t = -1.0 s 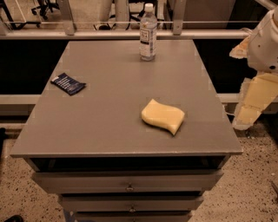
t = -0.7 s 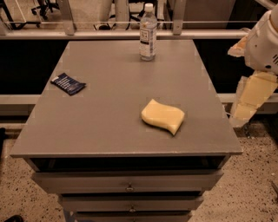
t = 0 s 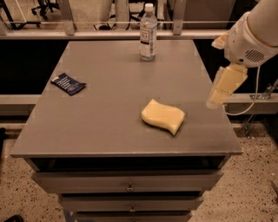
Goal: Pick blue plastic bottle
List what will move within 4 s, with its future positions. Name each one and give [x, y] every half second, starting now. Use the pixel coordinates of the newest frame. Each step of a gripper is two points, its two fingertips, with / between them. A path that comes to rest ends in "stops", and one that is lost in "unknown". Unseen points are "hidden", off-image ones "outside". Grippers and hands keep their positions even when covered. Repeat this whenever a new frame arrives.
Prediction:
white robot gripper with yellow fingers: [212, 105]/[213, 44] [189, 92]/[199, 37] [172, 81]/[188, 30] [161, 78]/[182, 34] [150, 76]/[175, 37] [142, 69]/[170, 37] [139, 65]/[170, 37] [140, 62]/[172, 36] [140, 60]/[174, 36]

